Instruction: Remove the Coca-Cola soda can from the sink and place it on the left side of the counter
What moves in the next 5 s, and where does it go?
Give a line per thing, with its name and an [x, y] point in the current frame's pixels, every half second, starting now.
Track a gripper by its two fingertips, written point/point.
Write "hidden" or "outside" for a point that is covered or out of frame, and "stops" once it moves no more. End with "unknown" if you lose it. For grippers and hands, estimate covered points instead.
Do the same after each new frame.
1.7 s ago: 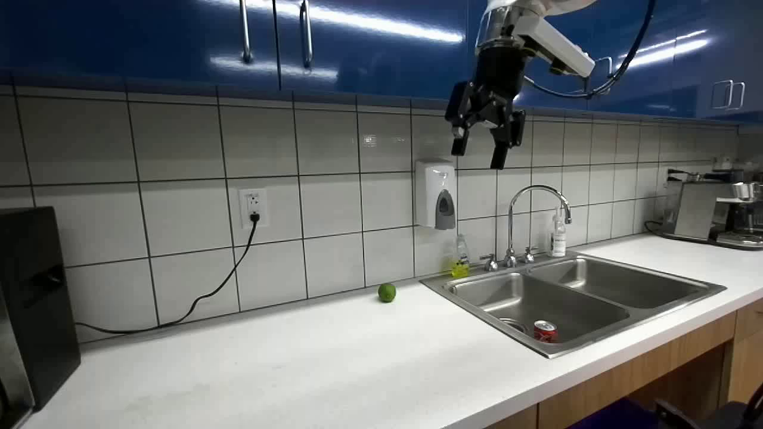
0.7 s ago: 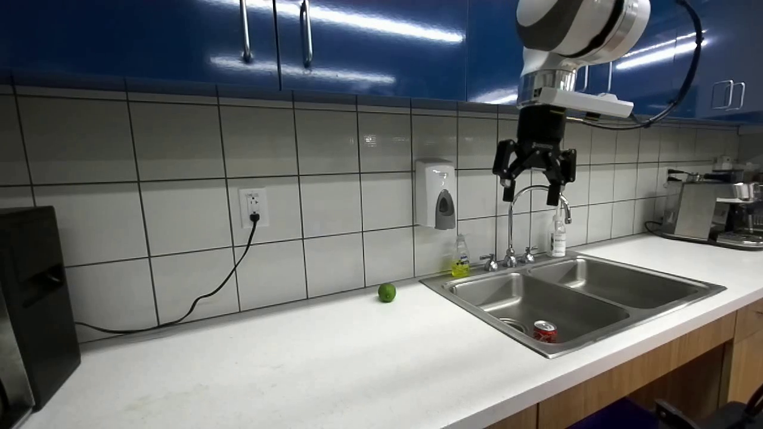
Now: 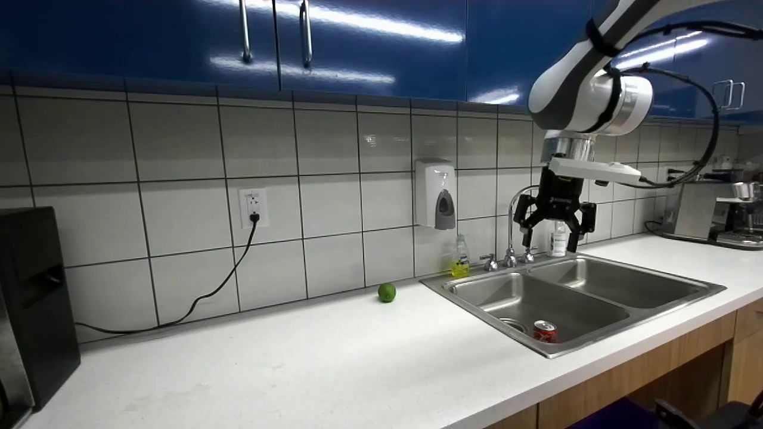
gripper: [569, 250]/[529, 246] [565, 272]/[527, 269] [558, 290]/[521, 286] [563, 312]/[527, 307] [562, 320]/[527, 316] [560, 323]/[527, 320] [562, 326]/[528, 324] [562, 331]/[528, 330] [562, 335]/[529, 334] [563, 336]/[530, 335] [566, 340]/[533, 339]

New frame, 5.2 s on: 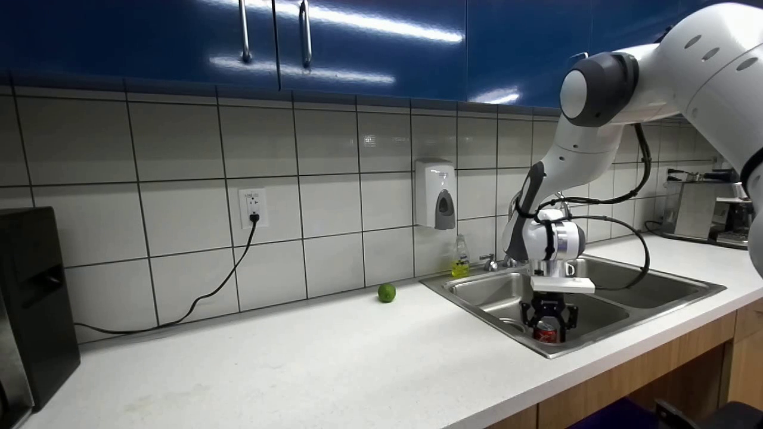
red Coca-Cola can: [546, 341] [546, 336] [547, 323] [542, 313] [527, 309] [512, 305] [490, 312] [474, 325] stops
gripper: [563, 342]/[536, 341] [559, 342]/[538, 341] [557, 332]/[536, 331] [561, 307]/[539, 309] [555, 294]/[534, 298] [535, 290]/[516, 297] [503, 303]/[487, 313] [486, 319]/[474, 330] [486, 317]/[471, 333] [483, 302]/[466, 319] [483, 286]/[465, 301]

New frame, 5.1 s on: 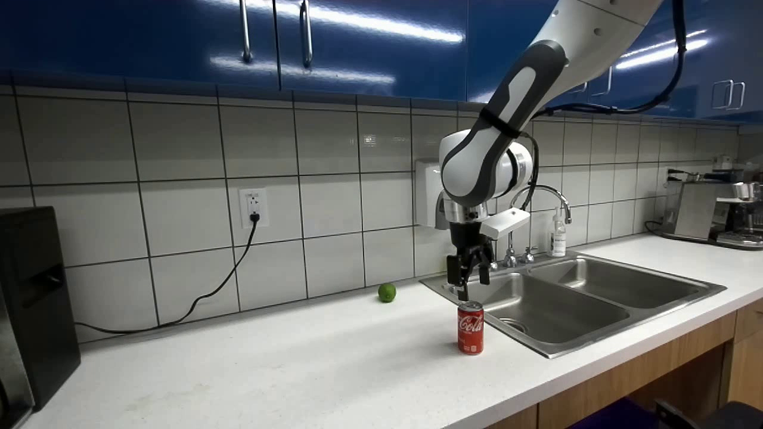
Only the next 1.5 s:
gripper: [483, 284]/[465, 299] [488, 274]/[469, 289] [518, 278]/[495, 290] [554, 289]/[526, 298]

